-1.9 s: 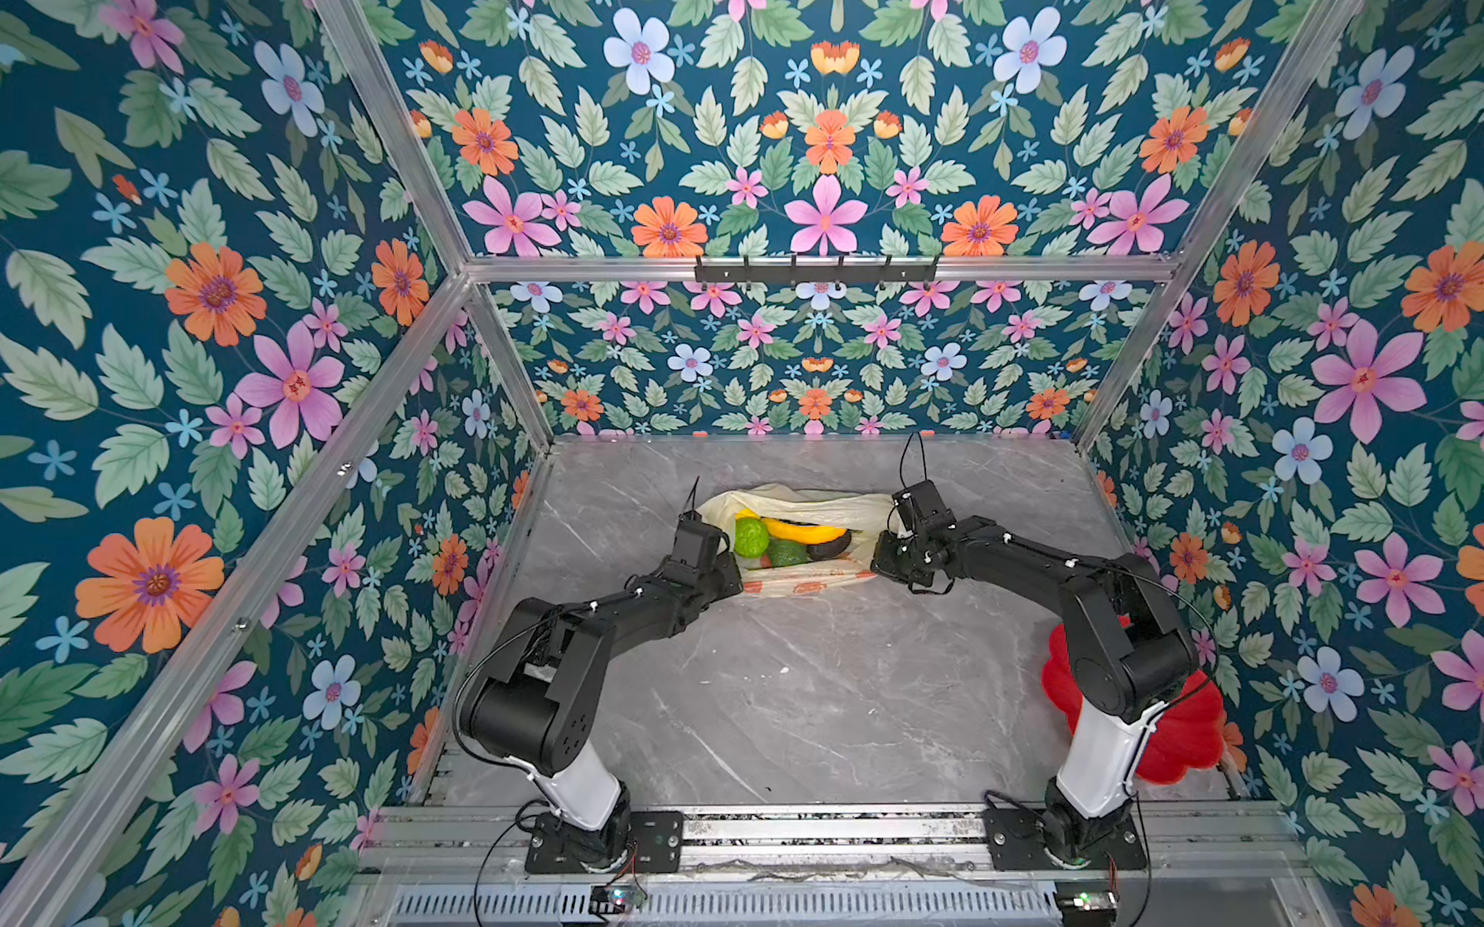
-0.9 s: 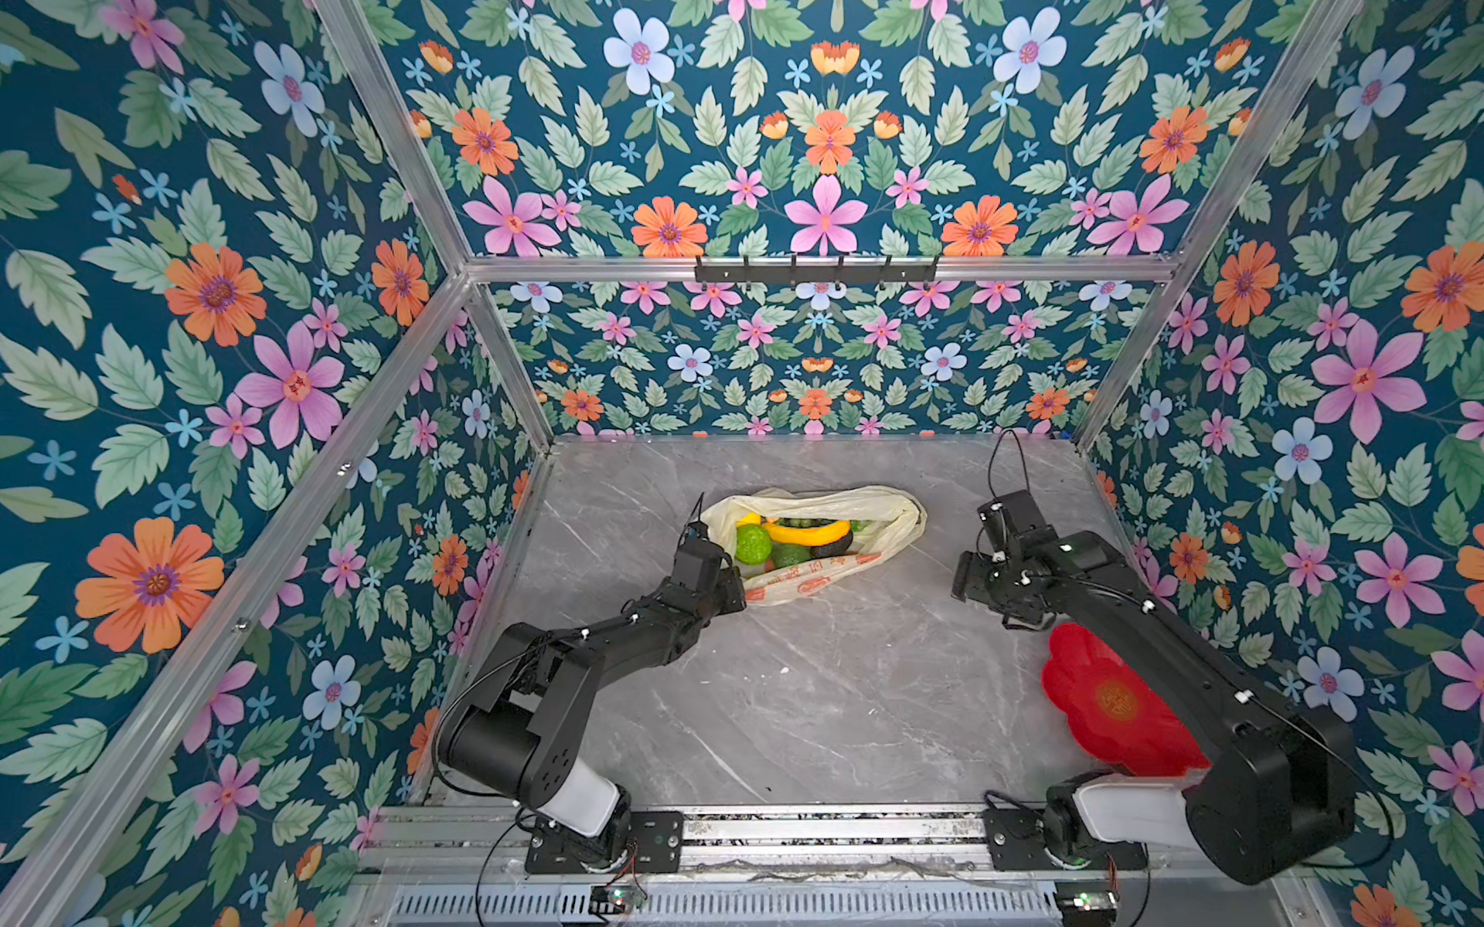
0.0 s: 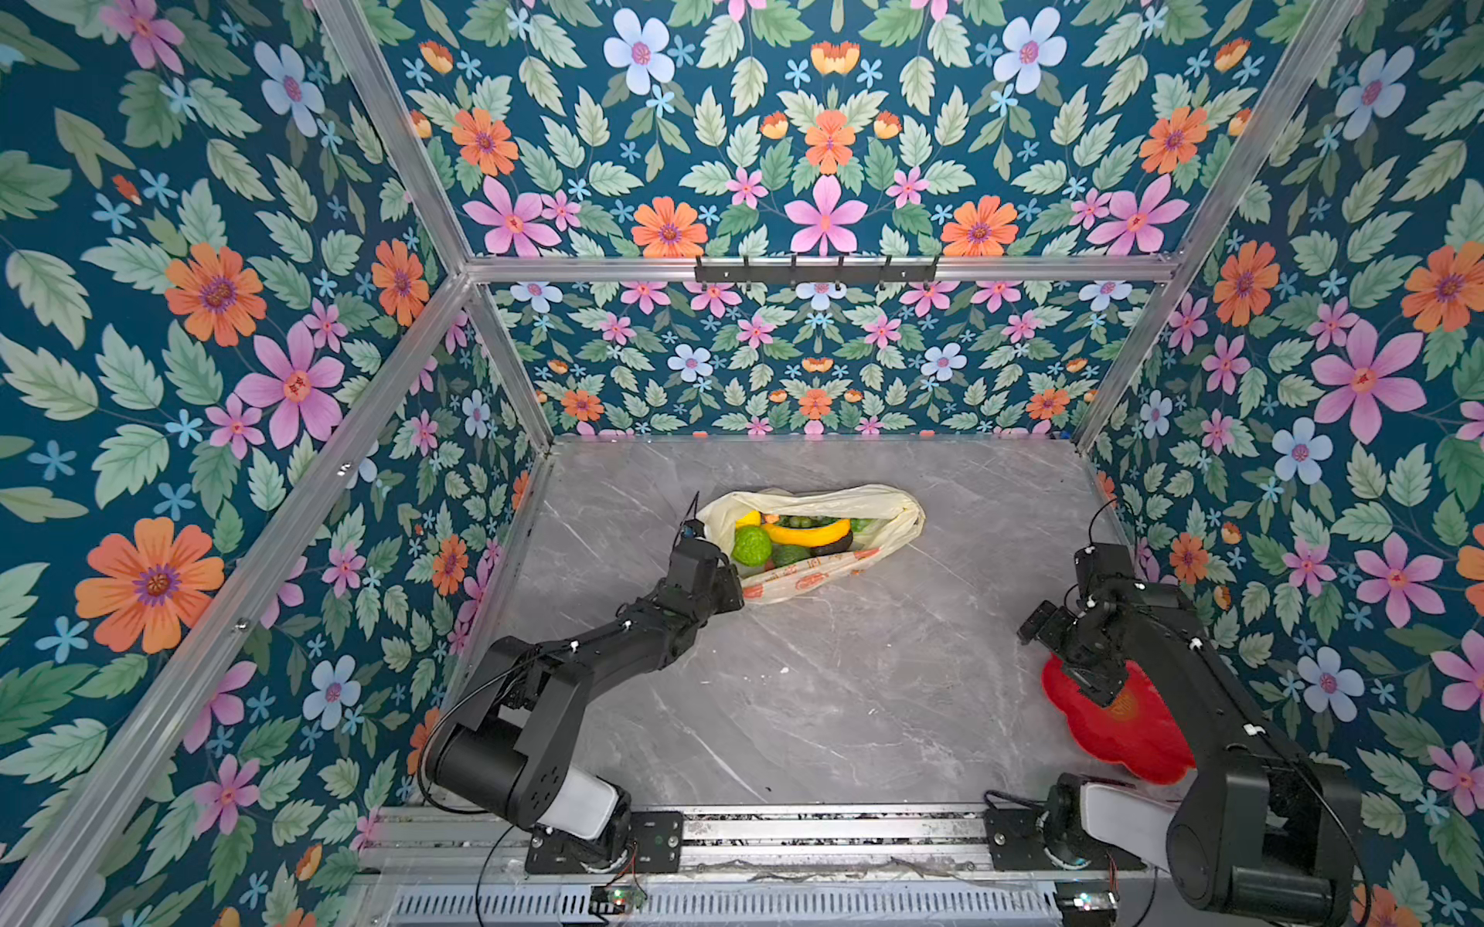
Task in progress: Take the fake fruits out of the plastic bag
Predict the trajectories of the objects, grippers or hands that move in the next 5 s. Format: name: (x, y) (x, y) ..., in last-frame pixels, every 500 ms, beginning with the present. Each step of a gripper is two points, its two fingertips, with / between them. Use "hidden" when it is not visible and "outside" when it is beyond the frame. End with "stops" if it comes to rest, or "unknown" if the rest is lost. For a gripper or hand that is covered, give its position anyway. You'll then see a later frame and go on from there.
red flower-shaped bowl: (1132, 702) (1127, 705) (1080, 710) (1032, 715) (1009, 712) (991, 707) (980, 705) (976, 716) (974, 725) (974, 727) (965, 715)
robot's right gripper: (1024, 644)/(1077, 688) (1011, 658)/(1061, 703) (980, 661)/(1032, 701) (903, 674)/(960, 701) (848, 661)/(906, 679) (987, 602)/(1040, 641) (1024, 619)/(1071, 663) (990, 645)/(1041, 683) (989, 630)/(1045, 663) (943, 664)/(1004, 683) (914, 663)/(969, 679)

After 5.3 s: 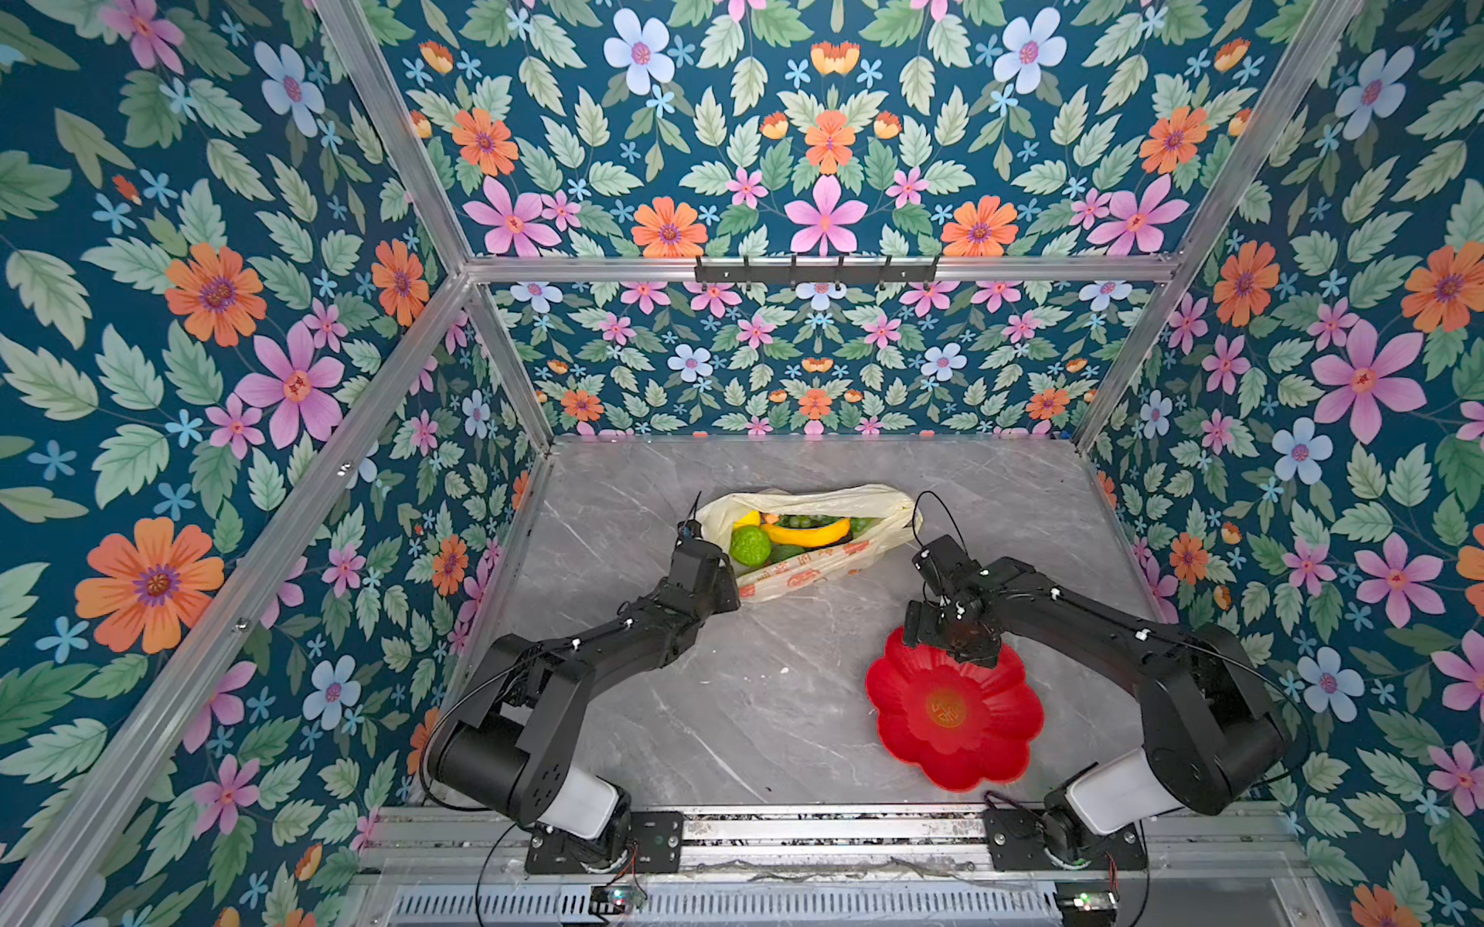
cream plastic bag: (807, 540) (805, 545) (803, 550) (813, 555) (831, 562) (837, 563) (833, 563) (828, 566) (823, 570) (817, 573) (812, 577)
bumpy light green fruit: (751, 545) (754, 550) (757, 556) (768, 562) (785, 569) (792, 572) (791, 571) (788, 574) (784, 580) (780, 585) (776, 589)
dark green lime: (788, 556) (792, 560) (796, 564) (808, 569) (824, 574) (830, 577) (828, 577) (827, 581) (826, 587) stops
black avocado: (830, 545) (832, 547) (834, 548) (844, 552) (860, 557) (866, 559) (867, 559) hidden hidden hidden hidden
yellow banana: (807, 533) (808, 536) (809, 539) (819, 544) (834, 550) (841, 552) (842, 552) (837, 554) (831, 558) (824, 561) (816, 564)
small yellow fruit: (749, 521) (751, 527) (753, 533) (761, 538) (774, 542) hidden (777, 545) (771, 549) (764, 554) (757, 560) (751, 565)
robot's left gripper: (721, 578)/(721, 578) (720, 583)/(720, 583) (741, 594)/(741, 594) (779, 600)/(780, 600) (731, 576)/(772, 575) (735, 531)/(778, 535) (730, 536)/(747, 536) (743, 542)/(746, 542) (741, 549)/(741, 549) (723, 555)/(723, 555) (725, 564)/(725, 564)
robot's right gripper: (909, 642)/(964, 655) (879, 549)/(931, 561) (871, 536)/(897, 546) (925, 553)/(926, 554) (939, 566)/(940, 566) (942, 565)/(943, 565) (941, 571)/(944, 573) (915, 551)/(956, 559) (832, 563)/(875, 560) (797, 616)/(828, 613) (788, 592)/(822, 590)

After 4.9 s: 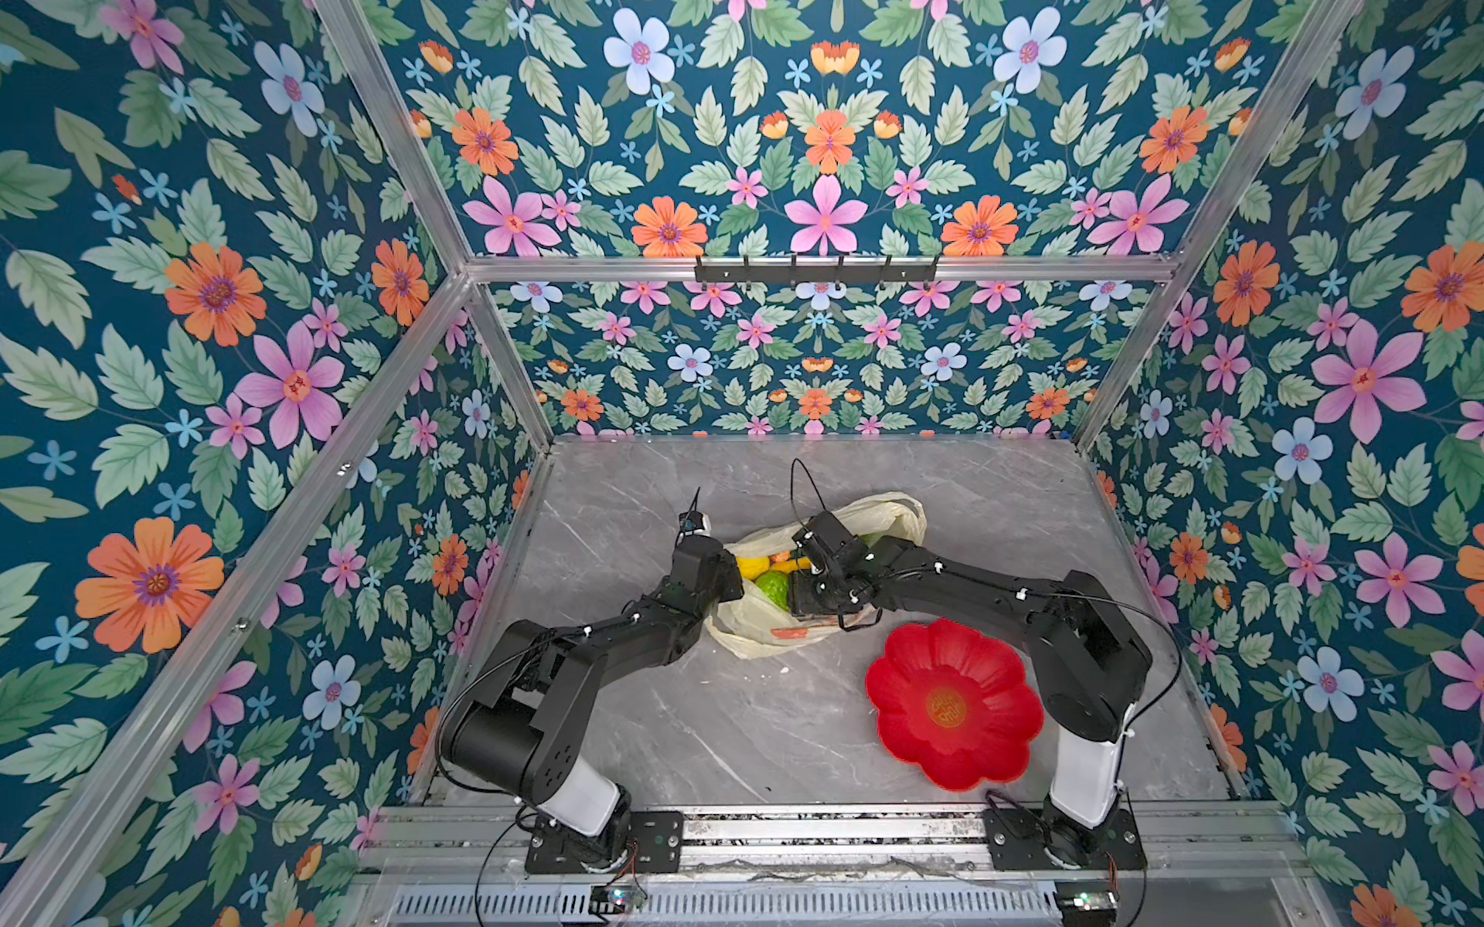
bumpy light green fruit: (774, 589) (781, 589) (784, 592) (784, 593) (786, 590) (821, 596) (898, 621) (947, 665) (950, 676) stops
robot's right gripper: (790, 600)/(823, 598) (771, 584)/(803, 584) (762, 586)/(797, 587) (758, 596)/(801, 597) (763, 589)/(801, 589) (776, 579)/(816, 578) (860, 610)/(903, 610) (930, 664)/(974, 676) stops

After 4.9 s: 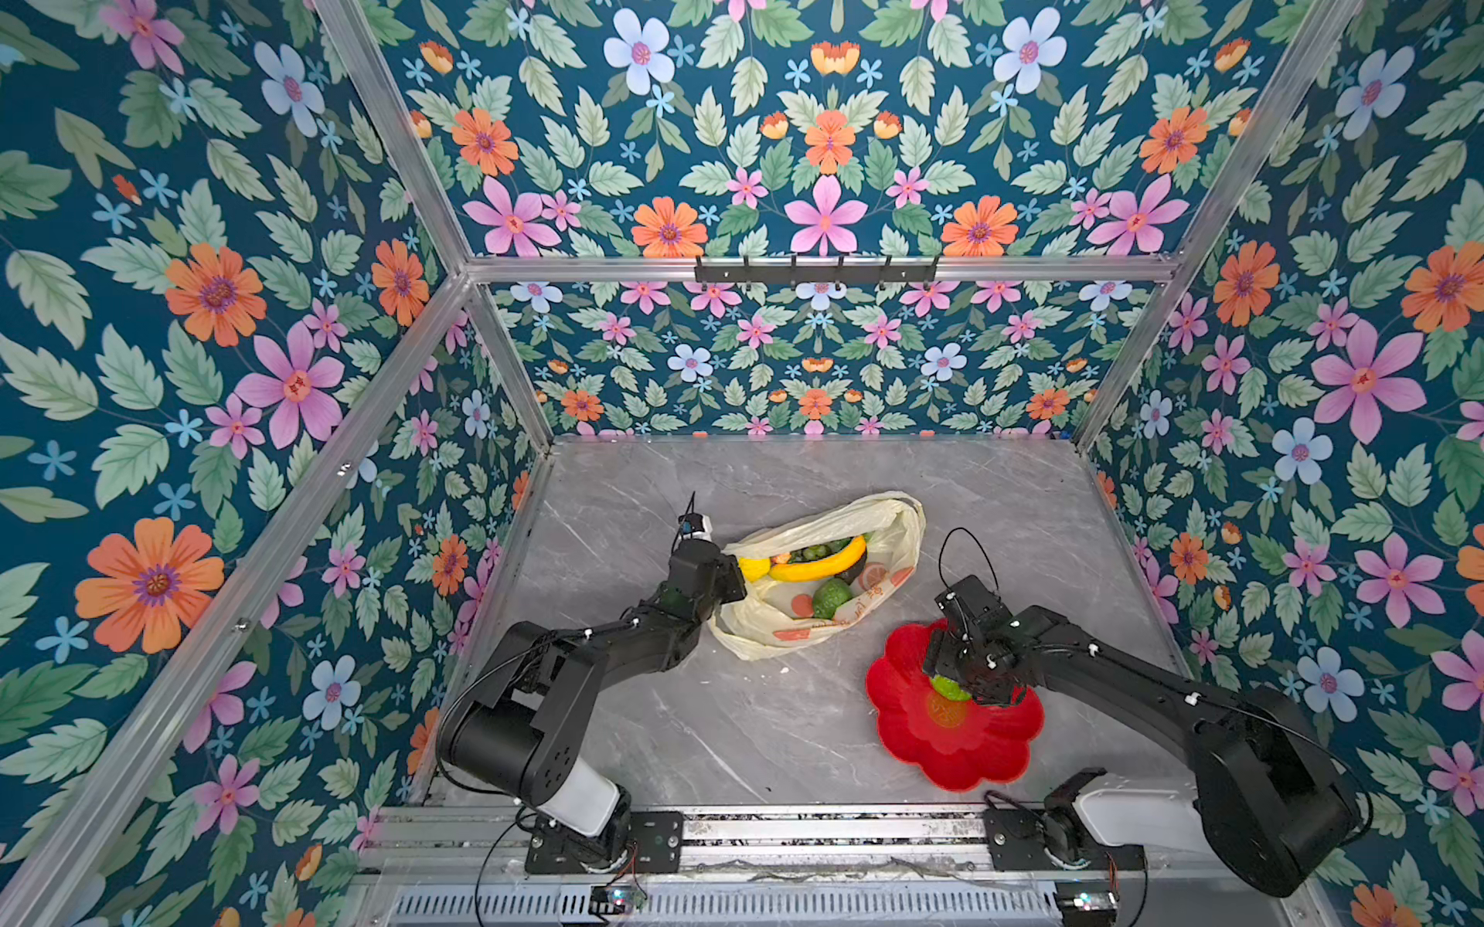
dark green lime: (830, 598) (830, 598) (830, 598) (830, 598) (830, 599) (830, 600) (829, 602) (827, 603) (826, 605) (847, 611) (868, 616)
robot's right gripper: (927, 667)/(976, 687) (930, 658)/(982, 679) (911, 604)/(958, 622) (838, 567)/(877, 578) (814, 577)/(854, 588) (817, 585)/(856, 599) (815, 588)/(854, 601) (815, 589)/(848, 600) (814, 592)/(841, 600) (814, 581)/(840, 587) (836, 585)/(864, 589)

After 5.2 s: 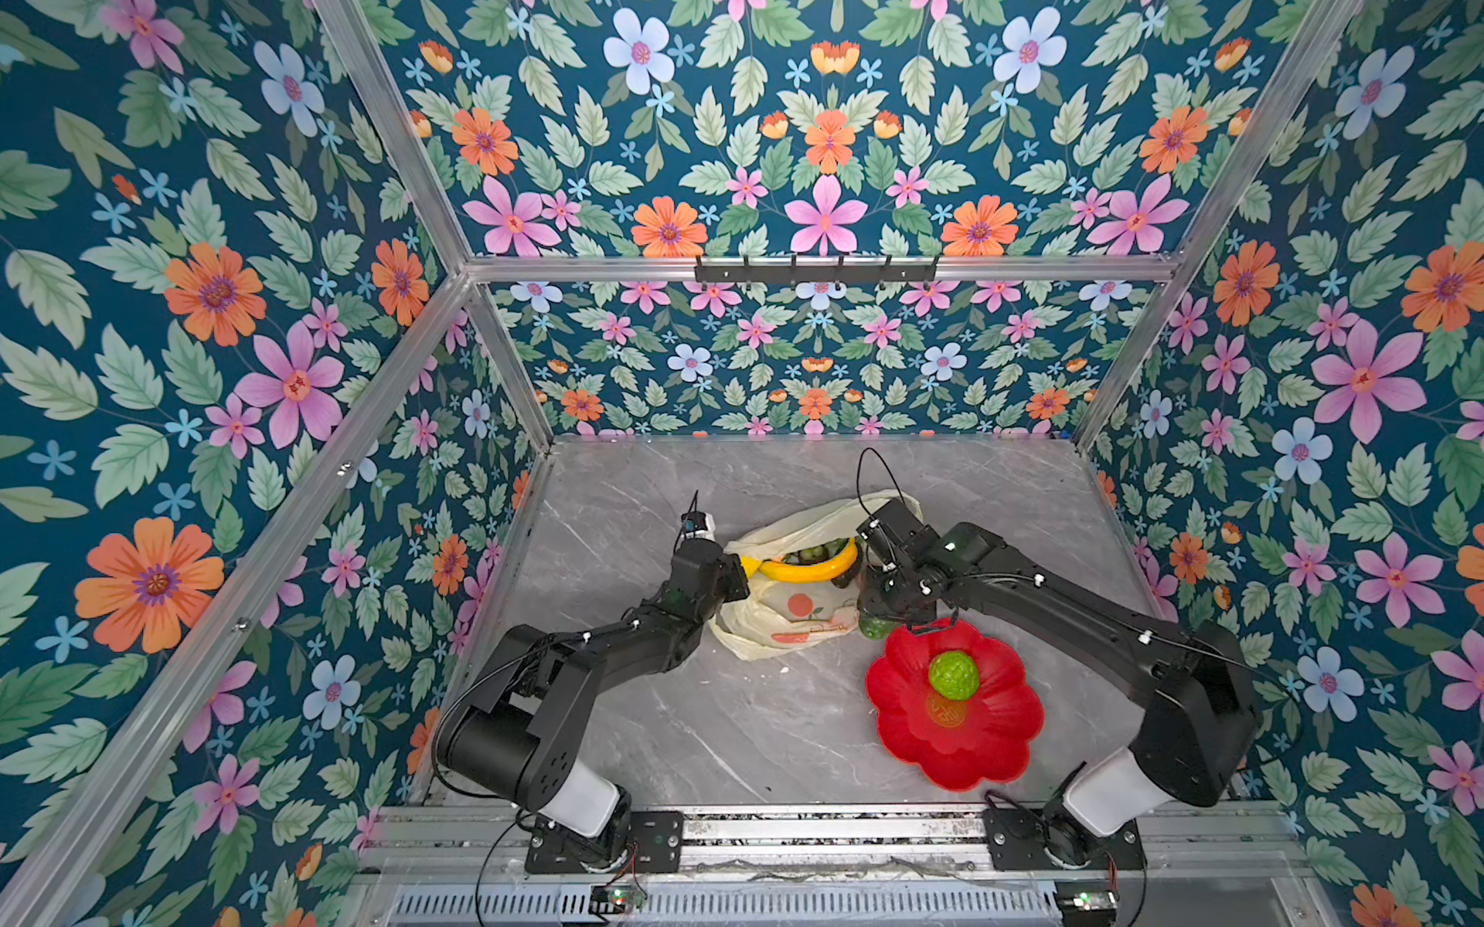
dark green lime: (876, 619) (916, 681) (916, 718) (938, 737) (951, 750) stops
robot's right gripper: (860, 606)/(890, 610) (897, 669)/(928, 673) (898, 707)/(929, 714) (926, 735)/(958, 739) (935, 744)/(968, 745) (931, 745)/(973, 744) (927, 732)/(974, 732) (881, 633)/(925, 634) (830, 574)/(860, 575) (832, 584)/(858, 585) (831, 571)/(867, 574)

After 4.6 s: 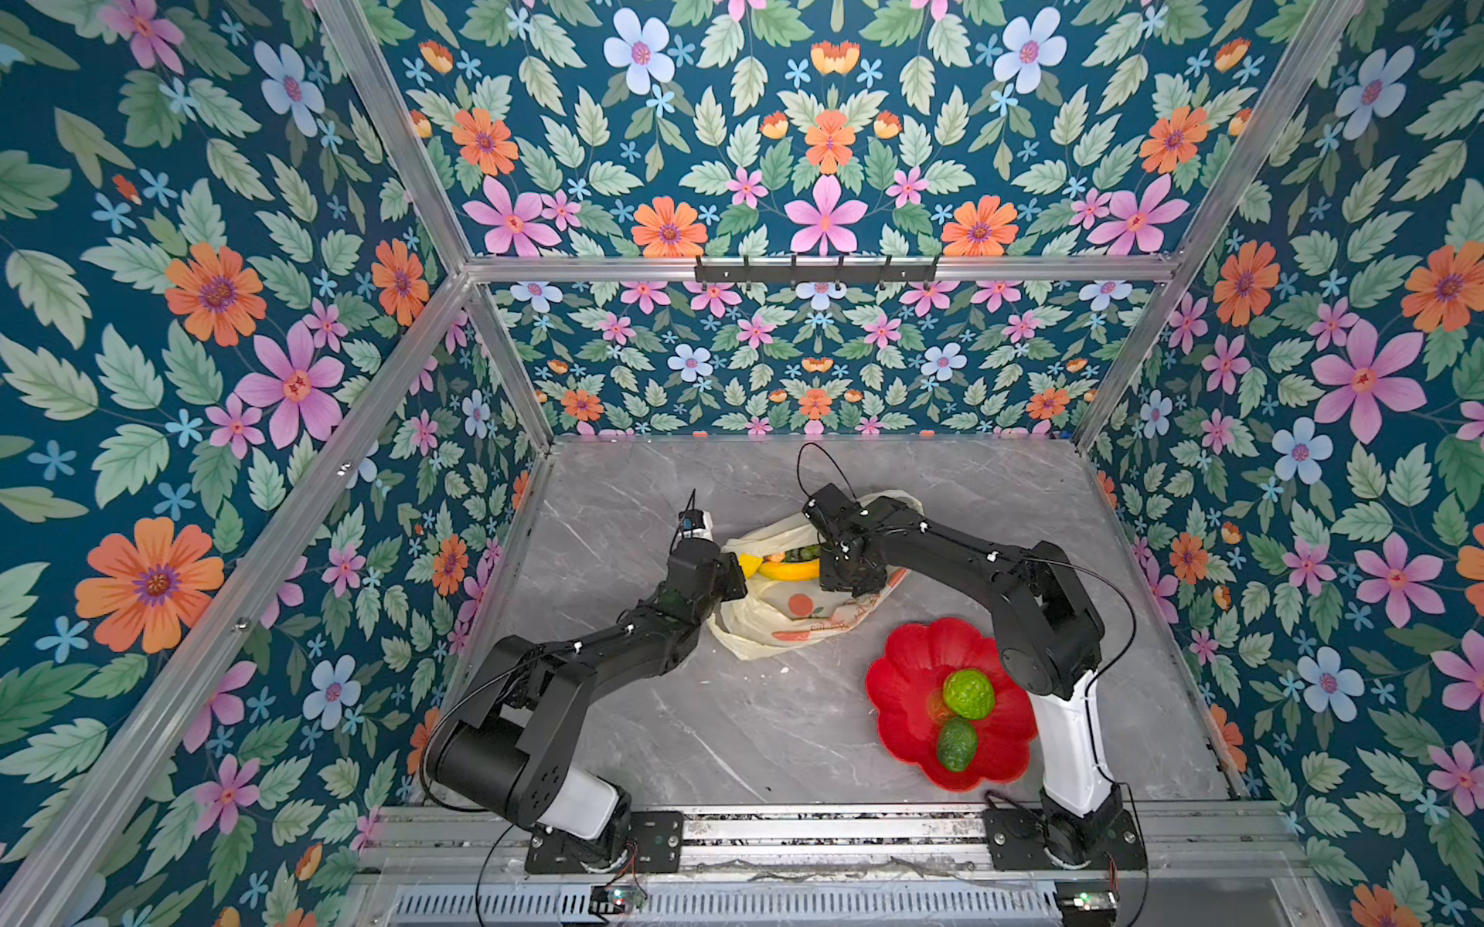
black avocado: (844, 572) (841, 561) (839, 555) (839, 553) (841, 552) (850, 552) (864, 558) (895, 588) (945, 649) (989, 705) (997, 732)
robot's right gripper: (833, 583)/(859, 584) (832, 568)/(867, 571) (836, 560)/(864, 563) (833, 553)/(858, 554) (837, 552)/(855, 552) (843, 556)/(862, 557) (858, 561)/(877, 563) (877, 592)/(897, 591) (941, 671)/(964, 670) (981, 726)/(1006, 729) (994, 770)/(1018, 774)

